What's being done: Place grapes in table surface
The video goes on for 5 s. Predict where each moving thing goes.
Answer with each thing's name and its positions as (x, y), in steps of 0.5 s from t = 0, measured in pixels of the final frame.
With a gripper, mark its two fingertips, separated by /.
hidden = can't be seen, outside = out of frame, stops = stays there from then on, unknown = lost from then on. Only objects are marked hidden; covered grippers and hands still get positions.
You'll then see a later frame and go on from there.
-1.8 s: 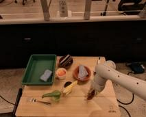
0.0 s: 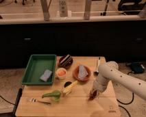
bunch of dark red grapes: (93, 95) (94, 95) (96, 97) (98, 99) stops
robot's right gripper: (97, 99)/(92, 95) (99, 100)/(91, 93) (103, 102)/(88, 91) (104, 102)/(89, 91) stops

